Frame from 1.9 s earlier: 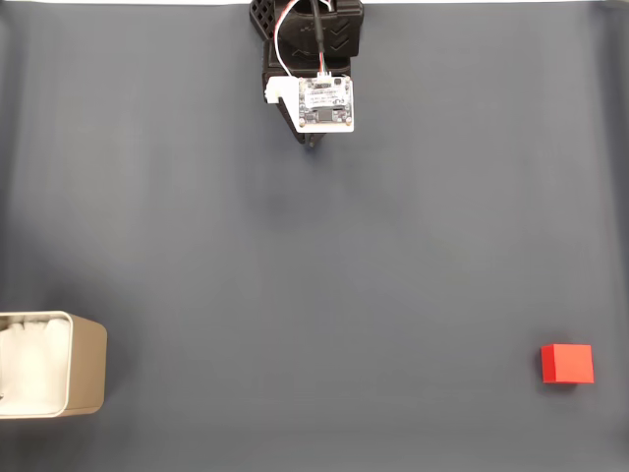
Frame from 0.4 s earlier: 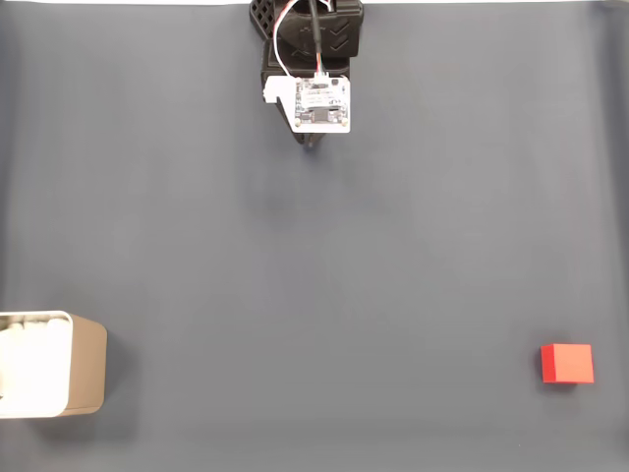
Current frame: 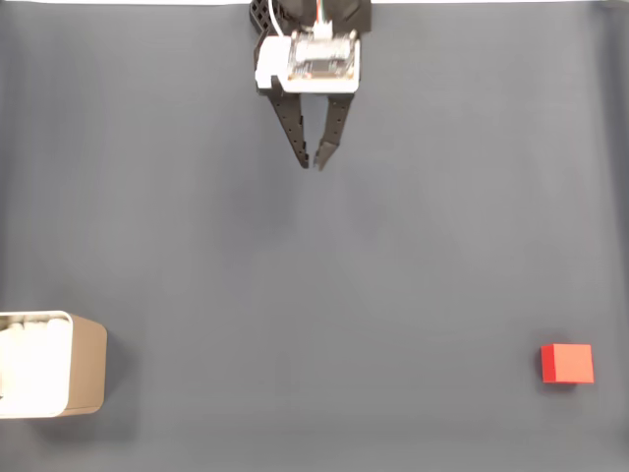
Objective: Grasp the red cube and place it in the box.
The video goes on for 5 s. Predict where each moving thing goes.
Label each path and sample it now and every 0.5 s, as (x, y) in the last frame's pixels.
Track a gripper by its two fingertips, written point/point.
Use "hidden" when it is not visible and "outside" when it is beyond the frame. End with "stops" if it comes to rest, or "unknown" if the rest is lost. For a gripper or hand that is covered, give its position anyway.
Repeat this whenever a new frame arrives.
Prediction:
black robot gripper: (306, 166)/(317, 168) (331, 210)/(345, 211) (398, 217)/(412, 216) (454, 213)/(467, 210) (497, 223)/(517, 213) (513, 248)/(549, 227) (518, 279)/(567, 247) (527, 307)/(580, 270) (537, 332)/(589, 294) (544, 354)/(596, 315) (542, 362)/(593, 324)

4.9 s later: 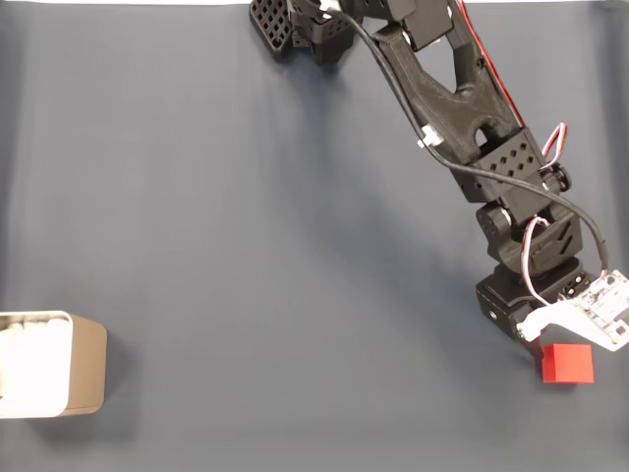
red cube: (568, 364) (569, 364) (573, 363) (577, 361) (582, 355) (587, 351) (586, 350) (589, 349) (589, 346) (590, 343) (584, 347)
black robot gripper: (542, 360)/(593, 323) (546, 371)/(597, 331) (552, 376)/(600, 334) (558, 379)/(603, 336) (567, 375)/(602, 338) (574, 372)/(602, 340) (570, 368)/(602, 339) (572, 366)/(604, 336) (572, 363)/(606, 333) (572, 361)/(607, 330) (566, 365)/(603, 335)

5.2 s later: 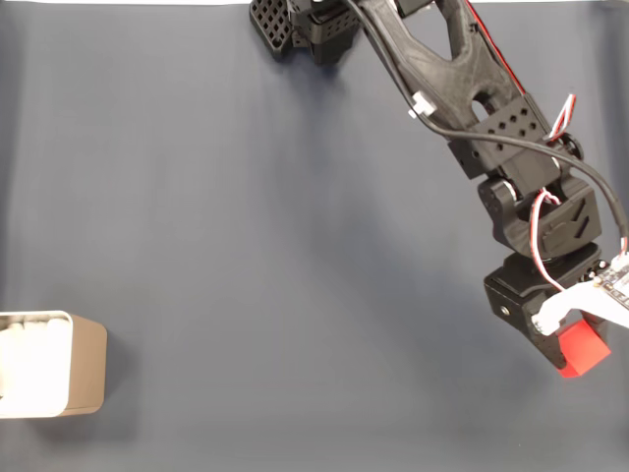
red cube: (581, 349) (551, 361) (518, 374) (431, 377) (343, 380) (272, 378) (210, 372) (155, 364) (101, 355) (47, 347) (11, 338)
black robot gripper: (562, 368)/(601, 338) (531, 379)/(576, 351) (493, 390)/(545, 367) (405, 390)/(460, 379) (316, 390)/(374, 391) (243, 384)/(303, 394) (181, 375)/(240, 391) (127, 362)/(183, 386) (73, 350)/(127, 381) (20, 337)/(71, 376) (0, 327)/(32, 370)

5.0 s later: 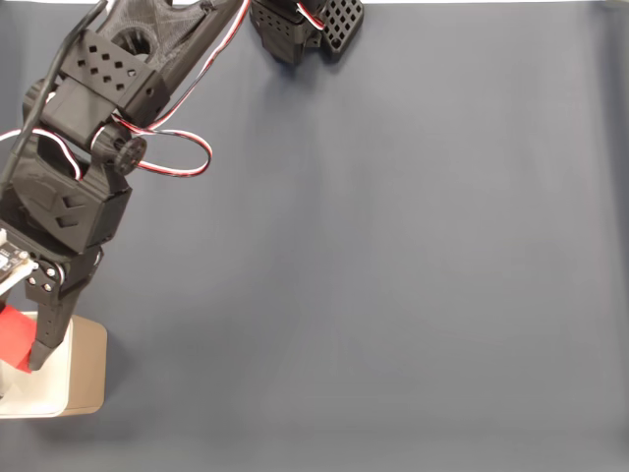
red cube: (11, 338) (1, 336) (0, 347) (0, 348) (31, 350) (41, 368) stops
black robot gripper: (0, 327)/(32, 370) (0, 324)/(14, 368) (0, 334)/(11, 379) (0, 336)/(13, 379) (0, 336)/(61, 388) (0, 336)/(101, 393) (0, 336)/(107, 395) (31, 353)/(79, 385) (210, 324)/(226, 333) (319, 233)/(332, 235) (313, 162)/(323, 165)

